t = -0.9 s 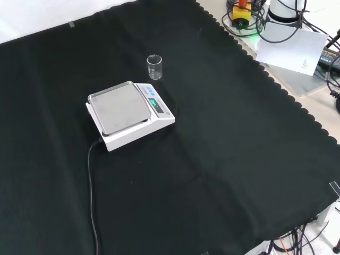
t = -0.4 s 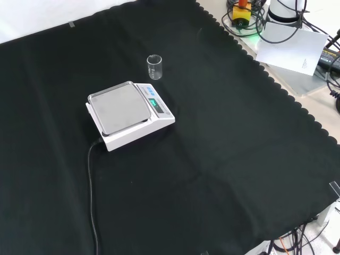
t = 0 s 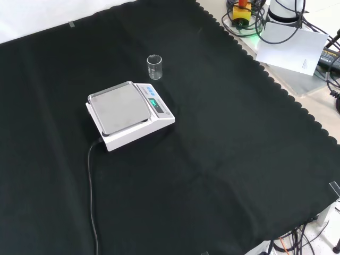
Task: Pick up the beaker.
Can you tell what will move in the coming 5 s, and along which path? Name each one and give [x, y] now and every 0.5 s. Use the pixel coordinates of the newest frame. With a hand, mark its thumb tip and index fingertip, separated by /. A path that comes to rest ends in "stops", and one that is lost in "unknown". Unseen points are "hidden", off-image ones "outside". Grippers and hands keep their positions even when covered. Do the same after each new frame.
white five-fingered robot hand: outside [193, 13]/[154, 2] [192, 24]/[155, 13] [188, 31]/[153, 21] [183, 34]/[149, 26] [180, 44]/[145, 37] [177, 57]/[141, 50] [177, 66]/[137, 58] [174, 69]/[136, 62] [171, 70]/[139, 65] [168, 68]/[147, 65]

